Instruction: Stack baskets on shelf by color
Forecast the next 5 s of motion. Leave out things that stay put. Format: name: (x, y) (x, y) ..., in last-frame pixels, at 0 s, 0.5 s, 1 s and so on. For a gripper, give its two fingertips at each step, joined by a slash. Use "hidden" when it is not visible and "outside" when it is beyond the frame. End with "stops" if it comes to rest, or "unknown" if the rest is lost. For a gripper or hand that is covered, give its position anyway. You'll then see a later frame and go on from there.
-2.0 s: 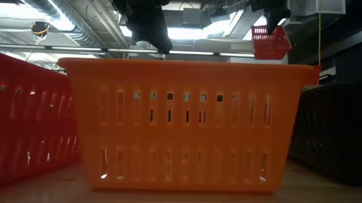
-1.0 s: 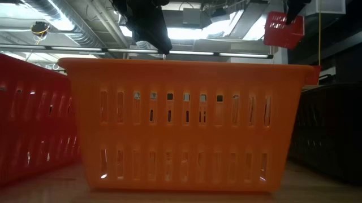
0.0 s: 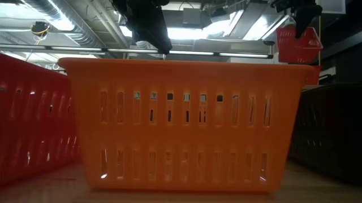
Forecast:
red plastic basket: (299, 45) (297, 49) (297, 59) hidden hidden hidden hidden hidden hidden hidden hidden
orange plastic basket: (186, 124) (186, 124) (186, 124) (186, 124) (186, 124) (186, 124) (186, 124) (186, 124) (273, 127) stops
red plastic basket: (31, 118) (31, 118) (31, 118) (31, 118) (31, 118) (31, 118) (31, 118) (31, 118) (65, 121) stops
robot's left gripper: (170, 52)/(172, 48) (170, 52)/(172, 48) (170, 52)/(172, 49) (170, 52)/(172, 49) (170, 52)/(172, 49) (116, 66)/(112, 57) outside (5, 115)/outside (124, 126)/(119, 126) (190, 94)/(191, 91) (158, 43)/(154, 36)
robot's right gripper: (299, 38)/(299, 38) (297, 43)/(297, 43) (296, 44)/(296, 43) (297, 43)/(296, 42) (281, 23)/(282, 26) (317, 9)/(316, 15) (313, 18)/(310, 25) (325, 5)/(321, 13) outside outside (333, 41)/(325, 45)

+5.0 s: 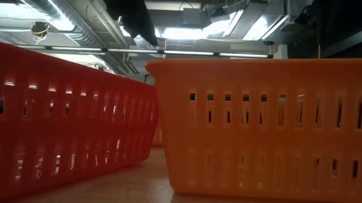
black plastic basket: hidden hidden hidden hidden hidden hidden hidden (282, 35) (261, 54) hidden hidden
robot's left gripper: (158, 43)/(154, 36) (158, 46)/(156, 40) (160, 52)/(157, 47) (160, 52)/(157, 47) (160, 52)/(157, 47) (160, 52)/(157, 47) (160, 52)/(157, 47) (160, 52)/(158, 47) (159, 54)/(156, 50) (155, 57)/(151, 53) (155, 57)/(152, 53)
robot's right gripper: (333, 41)/(325, 45) (332, 72)/(324, 73) (344, 104)/(334, 104) (321, 96)/(311, 96) (307, 100)/(290, 100) (319, 120)/(298, 117) (313, 126)/(310, 125) (299, 51)/(299, 51) (266, 51)/(266, 51) (262, 68)/(262, 68) (261, 75)/(261, 74)

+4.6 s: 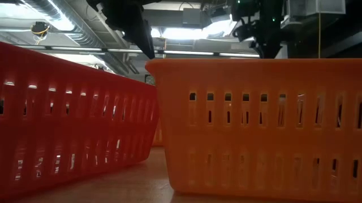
black plastic basket: hidden hidden hidden hidden hidden hidden hidden hidden hidden (252, 21) (260, 27)
robot's left gripper: (155, 57)/(151, 53) (155, 57)/(152, 53) (155, 57)/(152, 53) (155, 57)/(152, 53) (155, 57)/(152, 53) (154, 57)/(151, 54) (113, 54)/(106, 52) (109, 65)/(103, 66) (90, 69)/(85, 70) (92, 38)/(84, 33) (98, 27)/(89, 21)
robot's right gripper: (265, 72)/(265, 72) (262, 75)/(261, 74) (267, 75)/(264, 75) (266, 73)/(263, 72) (265, 33)/(263, 39) (233, 54)/(226, 59) (236, 101)/(230, 103) (239, 134)/(235, 132) (246, 109)/(245, 109) (262, 19)/(262, 19) (261, 26)/(261, 26)

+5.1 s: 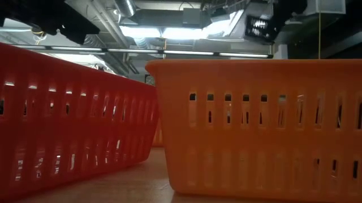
black plastic basket: (262, 28) (258, 45) (255, 63) hidden hidden hidden hidden hidden hidden hidden hidden
robot's right gripper: (266, 35)/(266, 35) (264, 61)/(264, 61) (265, 63)/(265, 63) (266, 64)/(265, 64) (264, 56)/(261, 56) (274, 30)/(272, 40) (317, 56)/(305, 69) (354, 84)/(329, 98) (336, 148)/(321, 142) (293, 123)/(287, 116) (326, 110)/(311, 109)

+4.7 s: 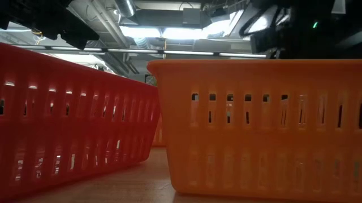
black plastic basket: hidden hidden hidden hidden hidden (260, 11) (257, 19) (252, 37) (253, 52) (258, 58) (260, 62)
robot's right gripper: (290, 108)/(284, 104) (335, 110)/(318, 109) (353, 127)/(332, 124) (337, 114)/(336, 114) (296, 16)/(296, 16) (269, 11)/(269, 11) (262, 15)/(262, 15) (256, 29)/(256, 29) (256, 46)/(256, 46) (261, 53)/(261, 53) (260, 53)/(260, 53)

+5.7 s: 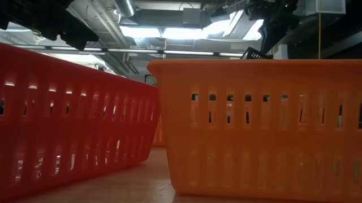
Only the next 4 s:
robot's right gripper: (263, 55)/(262, 55) (264, 55)/(263, 55) (244, 50)/(244, 50) (250, 54)/(250, 54) (249, 69)/(248, 69) (242, 69)/(242, 68) (245, 70)/(245, 70) (261, 59)/(261, 59) (269, 47)/(269, 49)

